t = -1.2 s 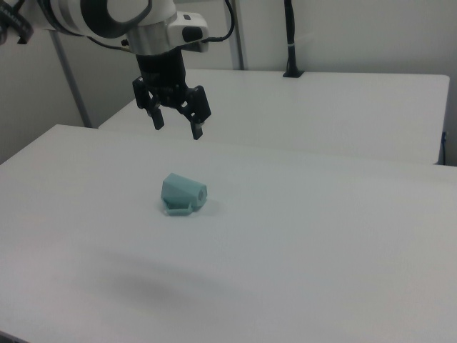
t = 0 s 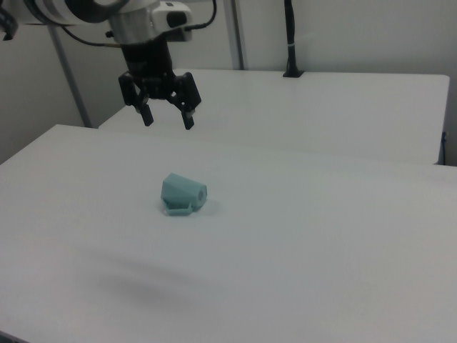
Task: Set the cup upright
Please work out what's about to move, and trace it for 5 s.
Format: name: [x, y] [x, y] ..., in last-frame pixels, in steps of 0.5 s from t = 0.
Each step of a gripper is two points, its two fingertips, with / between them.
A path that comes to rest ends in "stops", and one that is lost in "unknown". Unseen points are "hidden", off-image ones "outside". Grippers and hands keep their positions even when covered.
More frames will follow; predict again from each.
teal hexagonal mug: [183, 194] [183, 194] [183, 194] [183, 194] [183, 194] [183, 194] [183, 194] [184, 194] [180, 188] [176, 180] [171, 173]
gripper: [188, 125]/[151, 122] [168, 127]/[139, 130] [164, 128]/[150, 138] [158, 152]/[146, 163] [166, 173]/[154, 186] [175, 173]/[162, 186] [184, 178]/[172, 190] [187, 179]/[183, 184] [187, 181]/[184, 185] [183, 177]/[181, 179] [177, 163]/[176, 164]

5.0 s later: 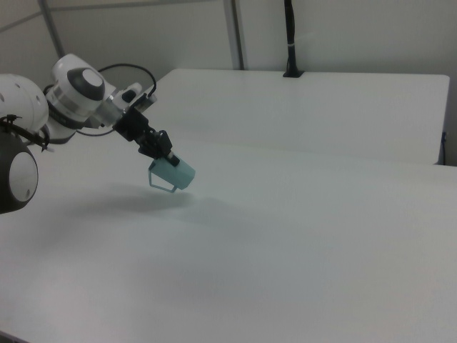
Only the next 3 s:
teal hexagonal mug: [171, 173] [152, 173] [158, 183] [162, 194] [164, 206] stops
gripper: [177, 163]/[176, 164] [164, 167]/[163, 167] [168, 174]/[167, 174] [177, 206]/[176, 206] [182, 211]/[173, 204] [182, 195]/[160, 180] [196, 149]/[168, 136]

